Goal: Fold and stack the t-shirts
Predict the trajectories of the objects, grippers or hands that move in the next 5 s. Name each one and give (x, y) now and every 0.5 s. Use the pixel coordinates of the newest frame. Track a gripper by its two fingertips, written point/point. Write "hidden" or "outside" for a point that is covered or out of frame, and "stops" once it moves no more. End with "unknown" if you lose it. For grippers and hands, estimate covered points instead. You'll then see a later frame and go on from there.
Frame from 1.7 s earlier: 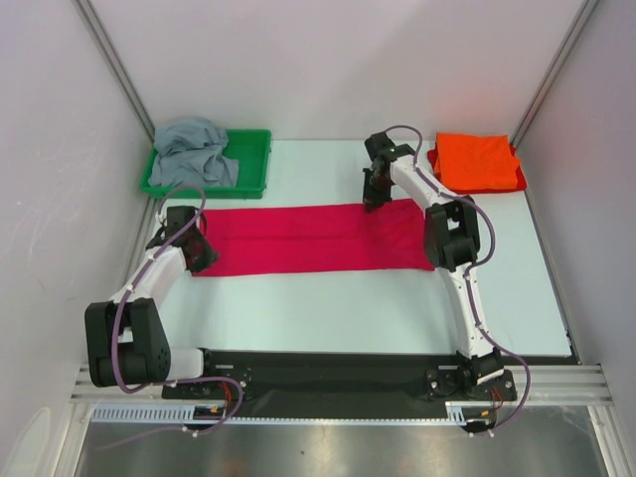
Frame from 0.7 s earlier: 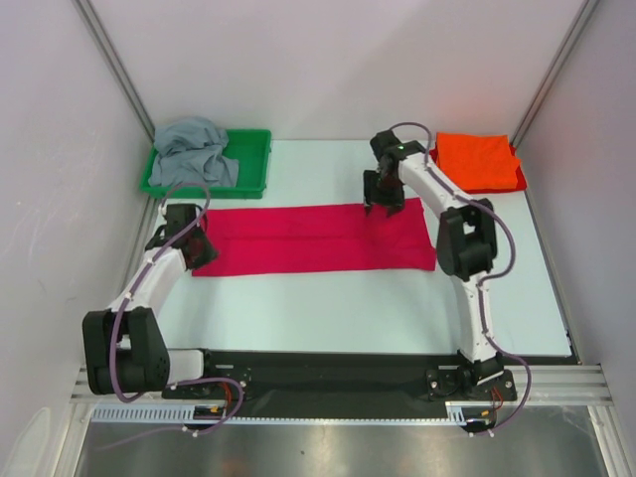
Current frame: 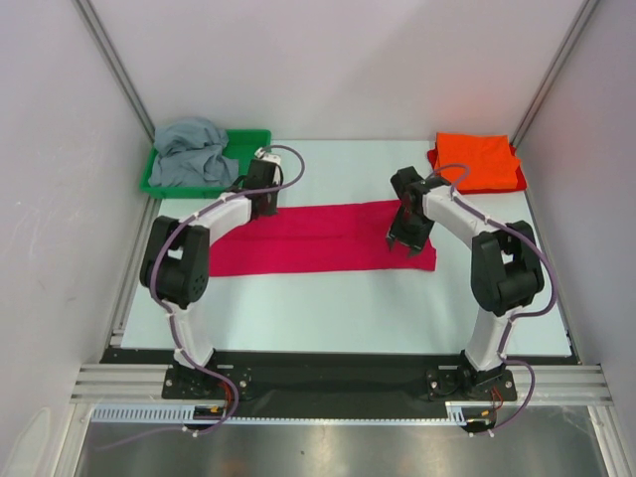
robot's left gripper: (266, 208)/(266, 208) (259, 216)/(260, 217) (257, 226)/(258, 226) (269, 248)/(269, 248) (294, 280)/(294, 280) (296, 239)/(306, 238) (366, 179)/(368, 180) (361, 202)/(363, 202) (348, 197)/(350, 197) (332, 192)/(333, 192) (322, 178)/(329, 176)
robot's right gripper: (393, 250)/(407, 256) (399, 252)/(412, 260) (400, 252)/(415, 258) (398, 223)/(415, 226) (389, 199)/(406, 200) (388, 185)/(414, 187) (384, 236)/(400, 240) (350, 267)/(361, 269) (316, 276)/(316, 276) (348, 275)/(348, 275) (357, 245)/(367, 244)

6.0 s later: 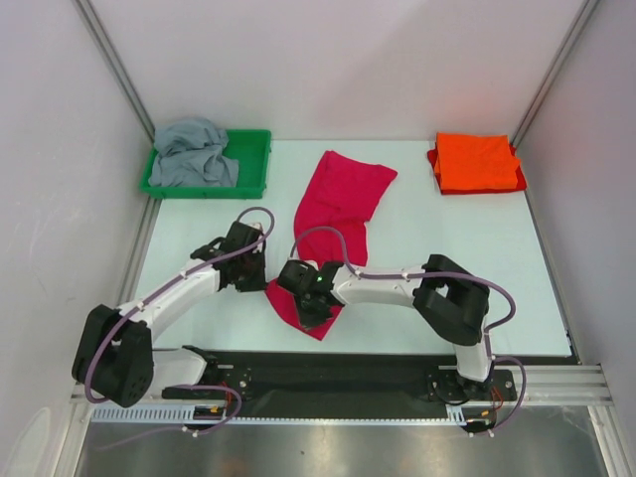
crimson t-shirt: (331, 238) (330, 241) (330, 244) (329, 247) (331, 257) stops
robot's left gripper: (265, 288)/(265, 288) (275, 288)/(275, 288) (278, 293)/(278, 293) (280, 321)/(280, 321) (285, 350)/(285, 350) (264, 341)/(277, 335) (260, 349)/(271, 344) (266, 350)/(278, 345) (265, 349)/(277, 344) (263, 339)/(275, 334) (268, 343)/(277, 340)
robot's right gripper: (308, 328)/(308, 328) (311, 325)/(311, 325) (317, 319)/(317, 319) (335, 334)/(335, 334) (364, 342)/(365, 342) (368, 340)/(384, 342) (367, 360)/(379, 364) (356, 357)/(367, 362) (358, 354)/(369, 360) (359, 345)/(369, 349) (354, 347)/(362, 350)

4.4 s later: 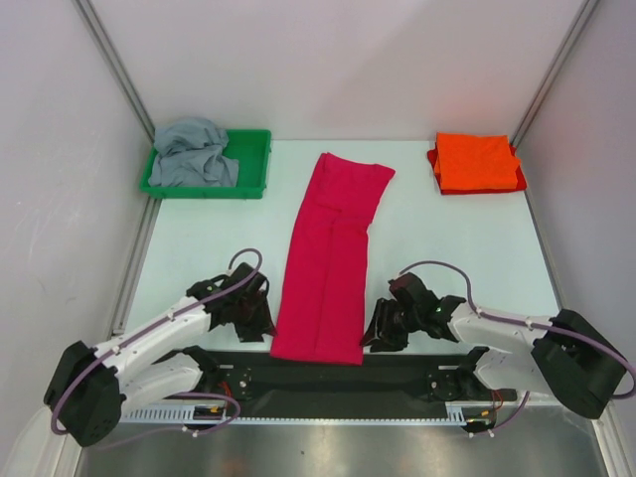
crimson t-shirt: (330, 258) (330, 258) (330, 258) (330, 258) (332, 261) (337, 270) (342, 270) (342, 243) (342, 238) stops
robot's left gripper: (263, 338)/(275, 333) (267, 343)/(277, 340) (271, 343)/(278, 340) (274, 342)/(278, 341) (275, 339)/(275, 339) (282, 357)/(282, 357) (294, 336)/(294, 336) (303, 263)/(303, 263) (306, 244)/(306, 244) (310, 238)/(310, 238) (309, 237)/(309, 237)
robot's right gripper: (360, 344)/(370, 349) (355, 347)/(364, 350) (357, 343)/(364, 345) (353, 345)/(356, 346) (361, 345)/(361, 345) (368, 359)/(368, 359) (378, 355)/(378, 355) (377, 273)/(377, 273) (374, 251)/(374, 251) stops

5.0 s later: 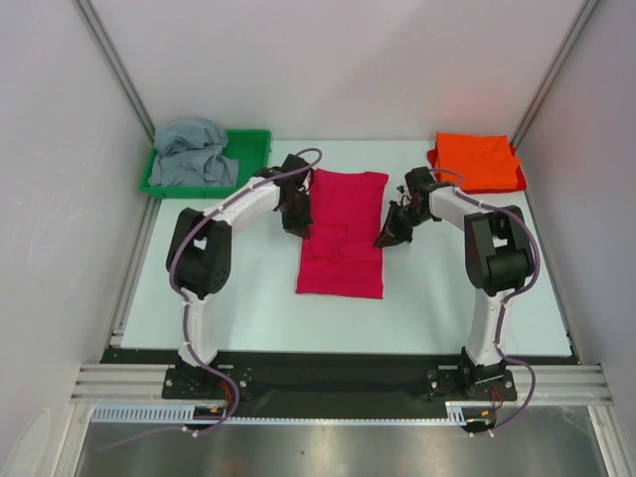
robot's left gripper: (309, 237)/(309, 237) (293, 231)/(307, 229) (293, 248)/(306, 246) (294, 251)/(307, 248) (299, 250)/(306, 249) (311, 222)/(311, 222) (295, 218)/(312, 212) (287, 267)/(302, 263) (293, 272)/(307, 268) (299, 275)/(307, 273) (303, 279)/(303, 279)
robot's right gripper: (376, 246)/(376, 246) (375, 231)/(392, 239) (373, 245)/(391, 252) (370, 252)/(379, 255) (370, 252)/(376, 254) (369, 235)/(369, 235) (372, 206)/(388, 215) (374, 267)/(391, 274) (369, 275)/(383, 281) (371, 277)/(382, 281) (376, 278)/(376, 278)

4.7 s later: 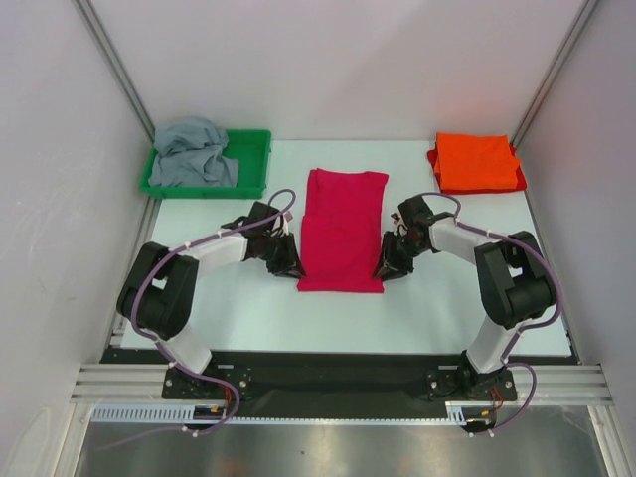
crimson t-shirt: (342, 232) (342, 233) (342, 237) (342, 240) (342, 240) (342, 240) (342, 240) (340, 248) (341, 273) (342, 281) (343, 280)
robot's left gripper: (302, 276)/(306, 275) (302, 280)/(302, 280) (300, 290)/(300, 290) (281, 293)/(302, 290) (288, 299)/(307, 294) (293, 302)/(308, 296) (300, 303)/(305, 300) (299, 307)/(299, 307) (292, 341)/(292, 341) (290, 344)/(290, 344) (290, 337)/(290, 337)
robot's right gripper: (373, 277)/(379, 279) (375, 284)/(375, 284) (378, 294)/(378, 294) (377, 296)/(392, 303) (377, 296)/(389, 302) (375, 298)/(383, 302) (375, 299)/(379, 301) (378, 305)/(378, 305) (384, 342)/(384, 342) (385, 351)/(385, 351) (385, 347)/(385, 347)

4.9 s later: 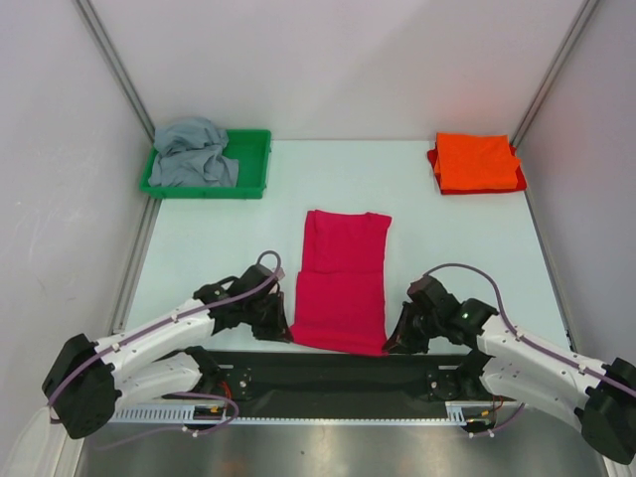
crimson t-shirt: (343, 282) (343, 264) (344, 255) (344, 251) (344, 248) (344, 246) (344, 244) (345, 240) stops
robot's left gripper: (290, 338)/(290, 338) (294, 304)/(294, 304) (298, 256)/(298, 256) (304, 237)/(304, 237) (308, 224)/(308, 224) (310, 222)/(310, 222) (313, 219)/(313, 219) (313, 214)/(313, 214) (314, 211)/(314, 211) (294, 201)/(300, 199) (327, 215)/(327, 215)
robot's right gripper: (385, 350)/(385, 350) (386, 307)/(386, 307) (389, 260)/(389, 260) (389, 236)/(389, 236) (388, 229)/(388, 229) (385, 223)/(385, 223) (386, 224)/(386, 224) (384, 216)/(384, 216) (383, 212)/(385, 213) (381, 195)/(394, 201) (371, 214)/(371, 214)

